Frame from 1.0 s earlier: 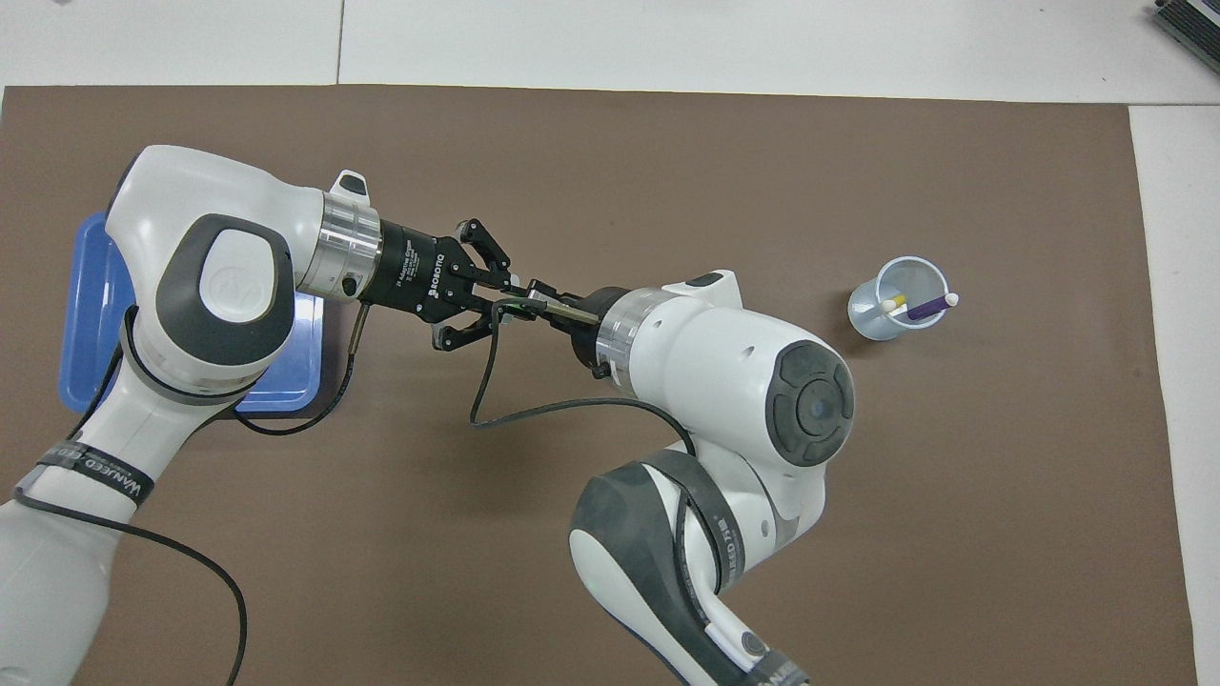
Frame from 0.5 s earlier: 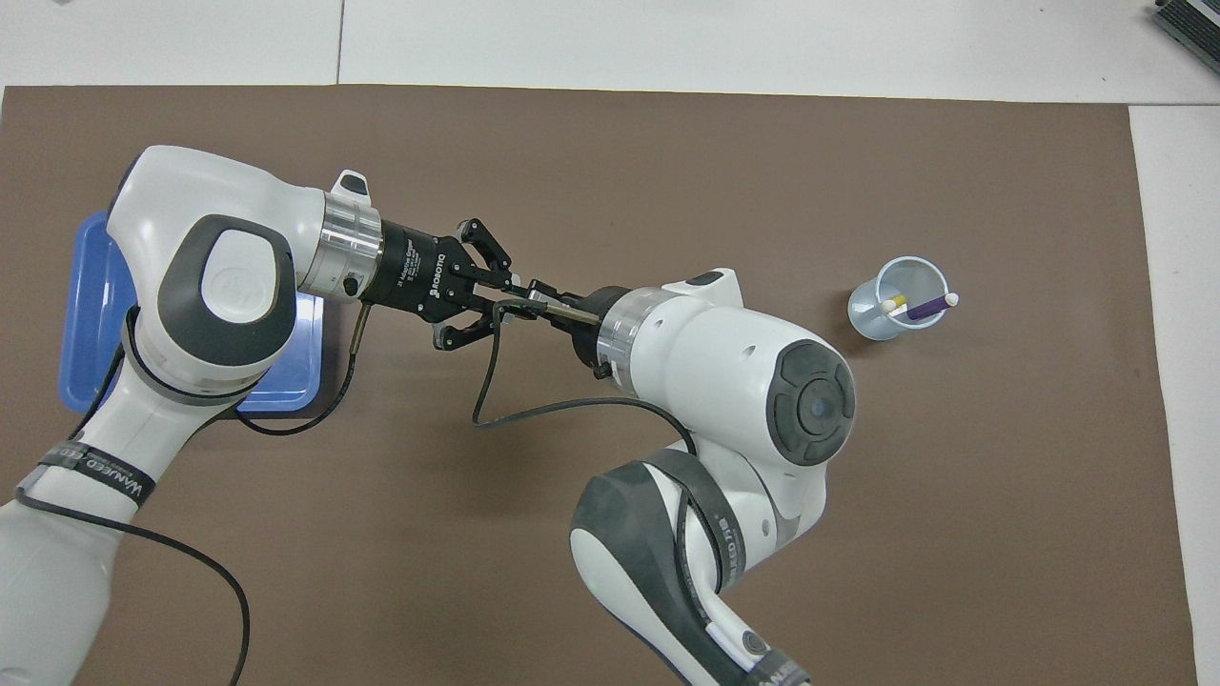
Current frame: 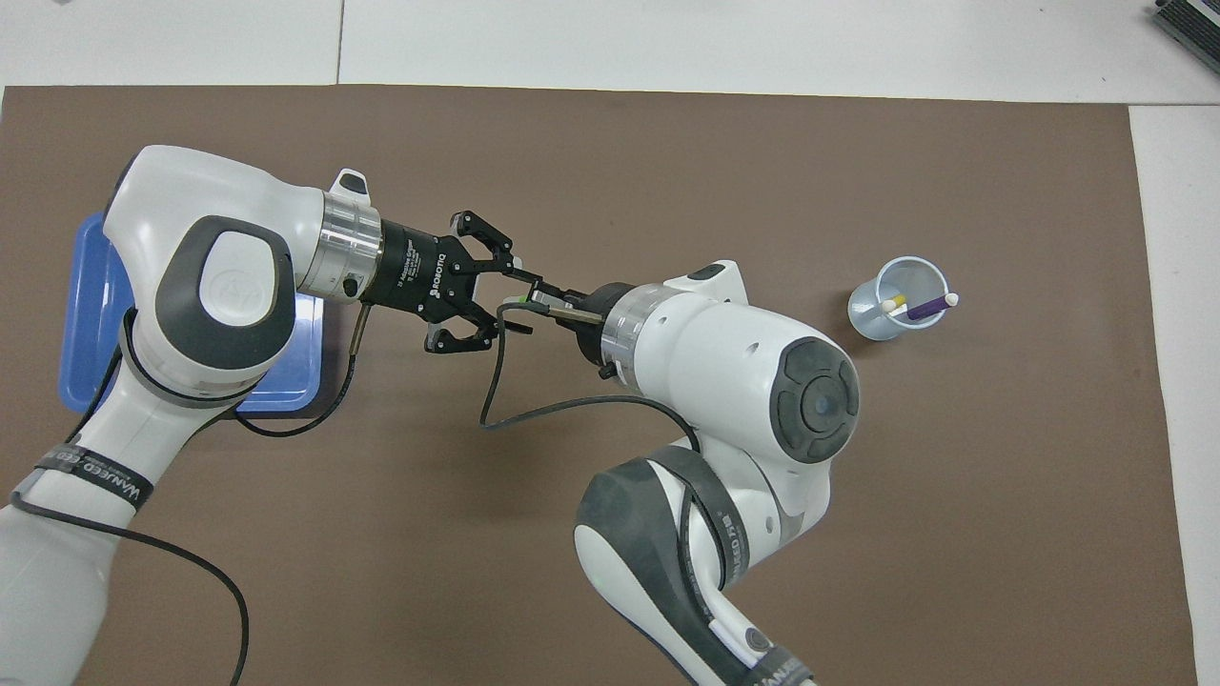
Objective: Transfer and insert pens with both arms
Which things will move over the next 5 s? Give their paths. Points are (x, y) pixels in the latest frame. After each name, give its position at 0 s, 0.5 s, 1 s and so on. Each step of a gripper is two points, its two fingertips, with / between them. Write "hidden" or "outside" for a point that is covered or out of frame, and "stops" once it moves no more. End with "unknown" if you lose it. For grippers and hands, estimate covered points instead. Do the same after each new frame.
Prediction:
green pen: (528, 299) (536, 303) hidden (942, 269) (945, 267) (940, 276) (930, 289) (913, 297) (891, 306) stops
robot's left gripper: (534, 278)/(525, 325) (520, 259)/(503, 339) (457, 275)/(415, 341) (375, 283)/(303, 307) (316, 268)/(236, 250) (264, 275)/(173, 253) (217, 315)/(112, 295) (187, 325)/(83, 299) stops
robot's right gripper: (555, 302)/(541, 297) (562, 306)/(548, 302) (659, 310)/(644, 311) (854, 281)/(840, 289) (962, 253)/(950, 264) (959, 267)/(948, 277) (946, 276)/(935, 286) (944, 280)/(932, 290) (970, 262)/(916, 309) (975, 259)/(915, 310) (997, 247)/(927, 289)

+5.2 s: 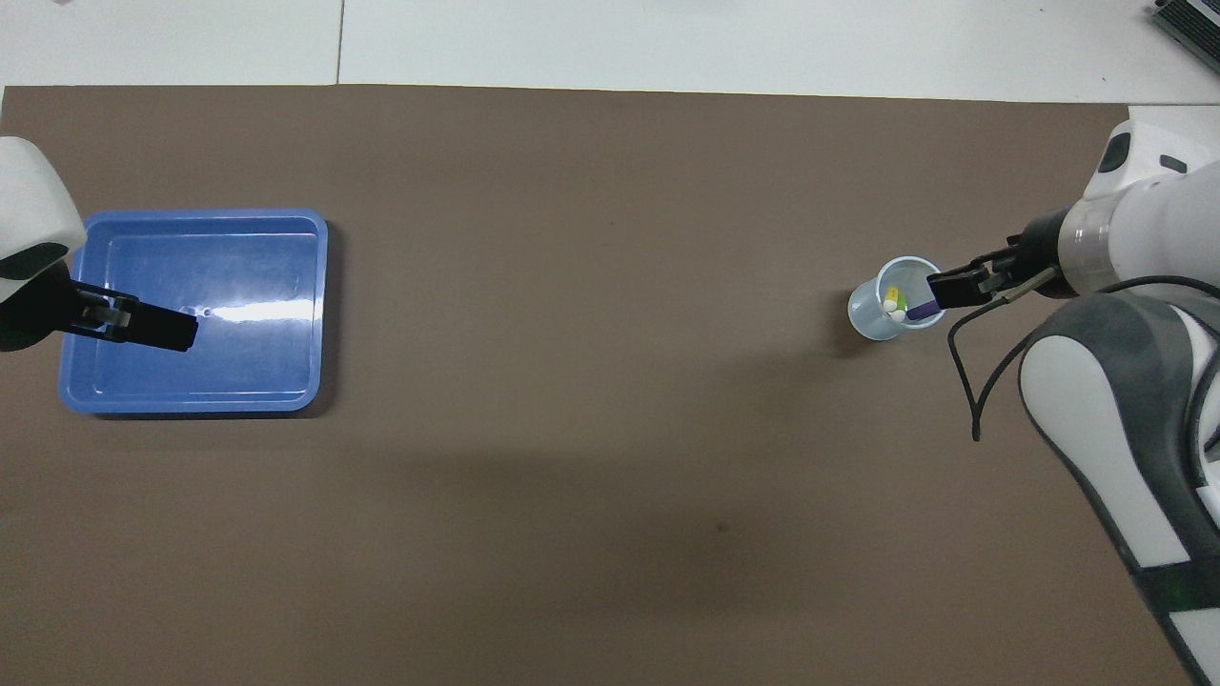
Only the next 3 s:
robot's right gripper: (1009, 246)/(934, 283) (1038, 281)/(954, 295) (1066, 313)/(979, 325) (1096, 340)/(1003, 354) (1118, 357)/(1022, 371) (1154, 361)/(1051, 378) (1165, 365)/(1060, 382)

